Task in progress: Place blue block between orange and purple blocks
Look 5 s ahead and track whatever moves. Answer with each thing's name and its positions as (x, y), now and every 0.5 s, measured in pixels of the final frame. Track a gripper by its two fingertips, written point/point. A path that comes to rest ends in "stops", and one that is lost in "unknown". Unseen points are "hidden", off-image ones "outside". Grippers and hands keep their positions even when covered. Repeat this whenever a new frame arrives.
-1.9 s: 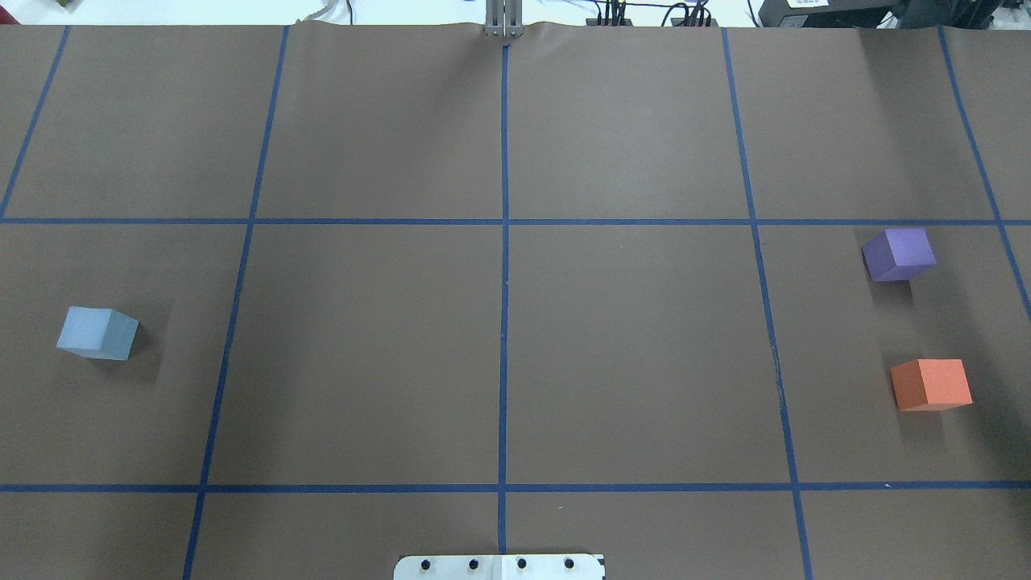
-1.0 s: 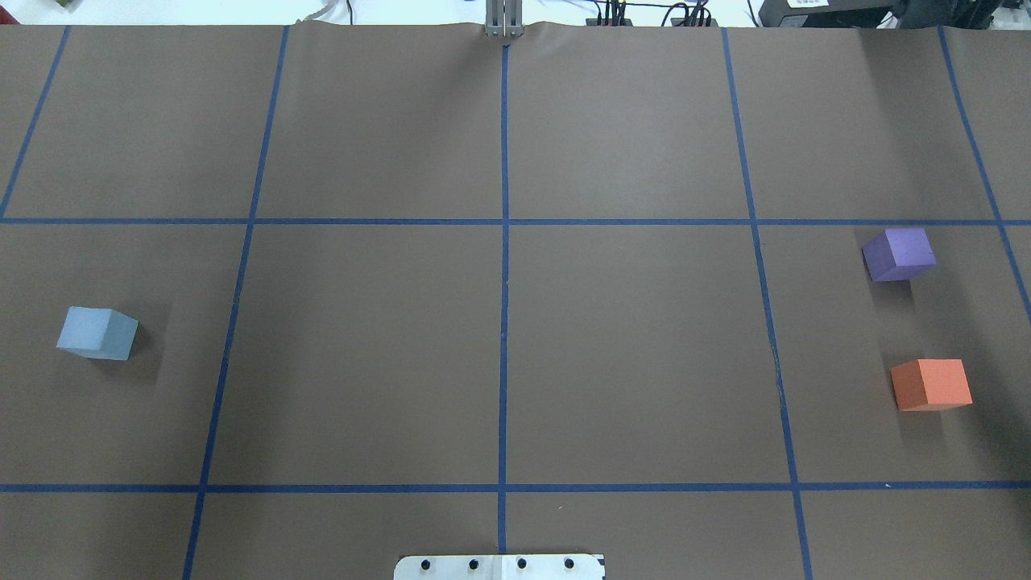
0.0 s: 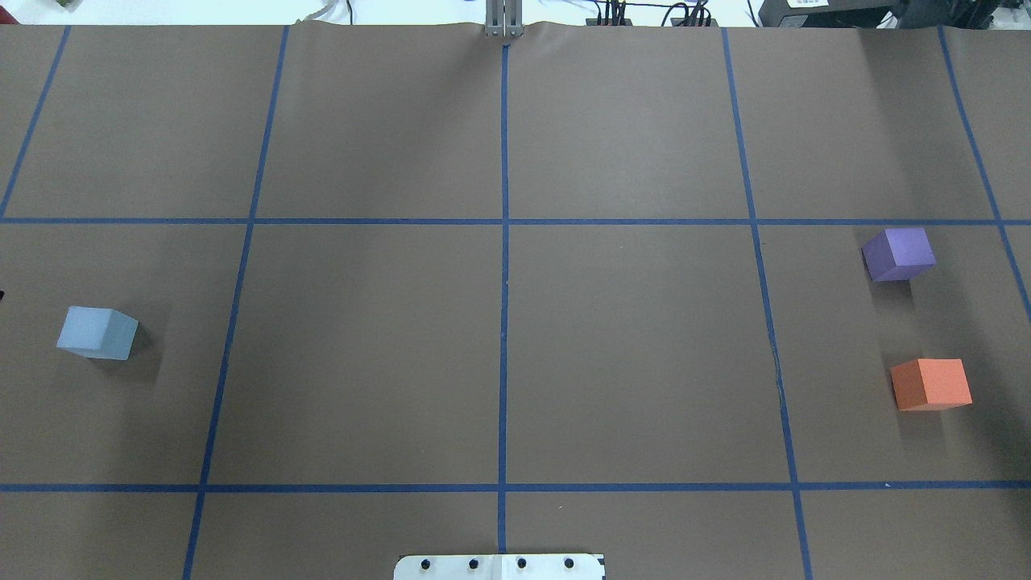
light blue block: (98, 333) (98, 333) (98, 333) (98, 333) (112, 333) (251, 329) (390, 325) (519, 323) (590, 329) (596, 336) (596, 337)
robot's left gripper: outside/(8, 302) (53, 312)/(116, 316) (56, 318)/(118, 323) (56, 324)/(118, 328) (61, 327)/(118, 330) (141, 309)/(177, 306) (337, 311)/(373, 303) (503, 311)/(539, 302) (566, 329)/(602, 324) (562, 326)/(619, 317) (515, 287)/(582, 276)
robot's right gripper: outside outside outside outside outside outside outside outside (1029, 243)/outside (986, 236)/outside (886, 227)/(935, 229)

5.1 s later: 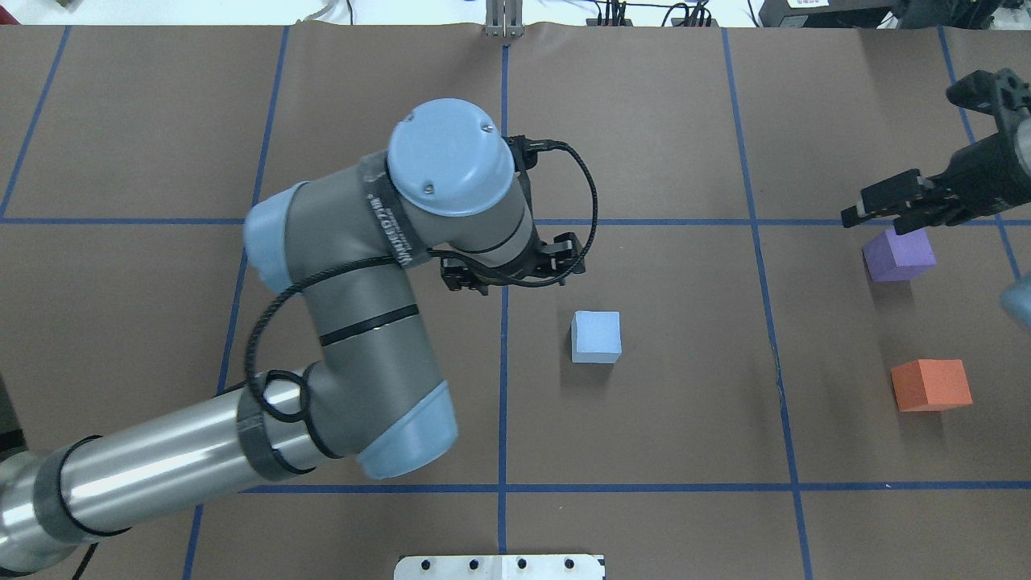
light blue block: (596, 337) (596, 337) (596, 337) (596, 337) (596, 337) (596, 337) (626, 312) (664, 288) (808, 274) (914, 296) (929, 305)
robot's left gripper: (486, 284)/(554, 275) (317, 276)/(386, 281) (196, 251)/(263, 262) (185, 252)/(252, 263) (187, 253)/(254, 263) (188, 252)/(255, 263) (191, 251)/(258, 260) (196, 250)/(263, 257) (202, 249)/(269, 255) (205, 252)/(272, 256) (214, 253)/(281, 257)
robot's right gripper: (846, 220)/(896, 226) (687, 246)/(743, 258) (572, 311)/(634, 316) (566, 331)/(628, 334) (573, 335)/(632, 333) (572, 335)/(626, 332) (566, 329)/(604, 328) (637, 279)/(679, 280) (792, 261)/(836, 259) (887, 288)/(931, 286) (902, 295)/(943, 294)

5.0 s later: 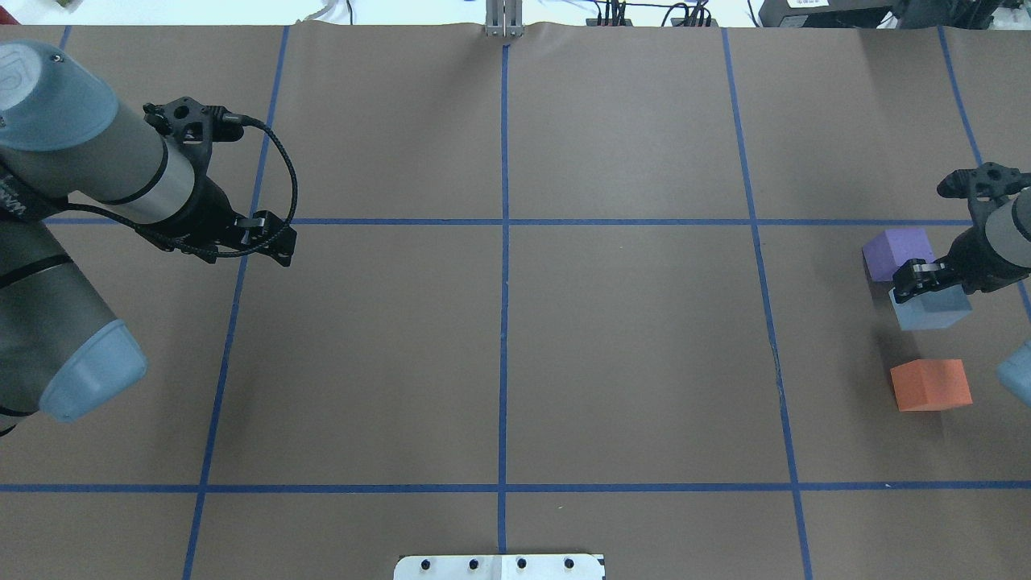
robot's left gripper: (214, 253)/(281, 257) (217, 256)/(284, 260) (220, 256)/(287, 259) (224, 257)/(291, 259) (228, 258)/(295, 259) (229, 258)/(296, 260) (214, 254)/(282, 258) (56, 221)/(124, 238) outside outside outside
robot's right gripper: (902, 295)/(943, 294) (898, 306)/(937, 305) (890, 304)/(927, 304) (892, 303)/(929, 304) (889, 302)/(933, 303) (887, 297)/(944, 298) (945, 276)/(1004, 277) outside outside outside outside

